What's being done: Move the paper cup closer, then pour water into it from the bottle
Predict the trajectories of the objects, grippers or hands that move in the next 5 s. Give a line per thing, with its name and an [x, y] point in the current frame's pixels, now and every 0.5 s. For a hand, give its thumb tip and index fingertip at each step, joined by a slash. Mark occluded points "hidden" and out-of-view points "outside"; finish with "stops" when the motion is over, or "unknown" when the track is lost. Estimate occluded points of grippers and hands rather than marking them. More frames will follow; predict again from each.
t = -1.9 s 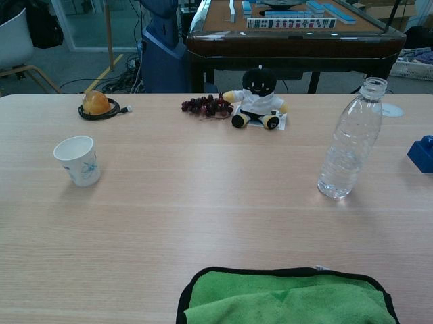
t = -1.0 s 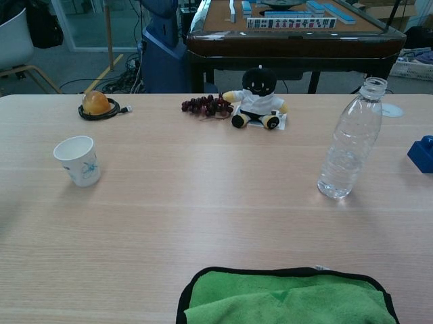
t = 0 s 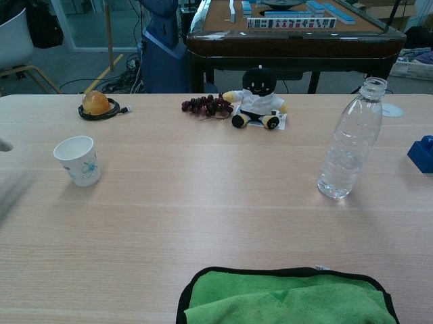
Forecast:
white paper cup: [78, 161] [78, 161] [85, 160] [111, 158] [145, 158] [177, 159] [202, 154] [203, 153] [212, 153] [243, 158] [259, 160]
left robot hand: [0, 165]/[12, 147] [6, 169]/[37, 153] [32, 173]/[66, 158] [63, 173]/[95, 159] [96, 173]/[127, 158] [130, 178]/[160, 161] [160, 178]/[187, 161] [159, 169]/[182, 153] [173, 170]/[196, 155] [203, 180]/[227, 163] [204, 178]/[231, 160]

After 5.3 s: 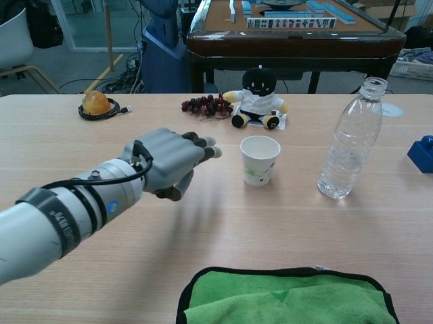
clear plastic bottle: [352, 140] [352, 140] [352, 140] [352, 140] [352, 140] [352, 140] [352, 140] [352, 140] [351, 140] [348, 135] [341, 119]
left robot hand: [191, 171]/[220, 153] [58, 164]/[98, 139] outside outside outside outside outside outside outside outside outside
right robot hand: outside outside outside outside [397, 155]/[383, 100] [368, 161]/[354, 111] [349, 168]/[335, 118] [342, 168]/[330, 122] [335, 166]/[325, 128] [327, 156]/[324, 128] [319, 142]/[321, 115]

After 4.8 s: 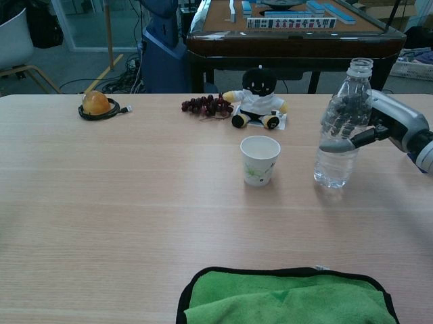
clear plastic bottle: [344, 126] [335, 107] [329, 101] [330, 105] [329, 111] [327, 115] [319, 115] [314, 113] [313, 111] [313, 117] [309, 124]
right robot hand: [321, 146]/[322, 121] [316, 134]/[318, 105] [320, 126]/[315, 92] [328, 129]/[314, 92] [336, 133]/[312, 98] [339, 136]/[309, 103] [336, 133]/[304, 102] [333, 129]/[299, 100] [332, 126]/[298, 98] [323, 139]/[298, 105] [303, 150]/[295, 113]

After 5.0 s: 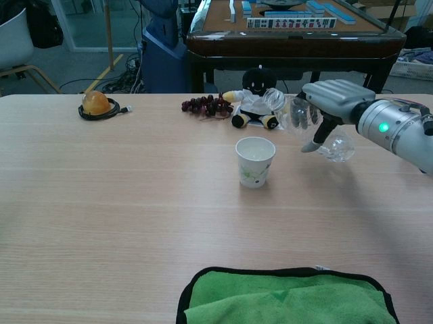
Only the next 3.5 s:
clear plastic bottle: [309, 124] [329, 119] [353, 128] [339, 140] [330, 141] [335, 140] stops
right robot hand: [303, 150]/[295, 113] [309, 143]/[310, 114] [326, 147]/[332, 121] [315, 161]/[314, 134] [319, 161]/[321, 93] [360, 157]/[349, 84] [420, 151]/[412, 90] outside

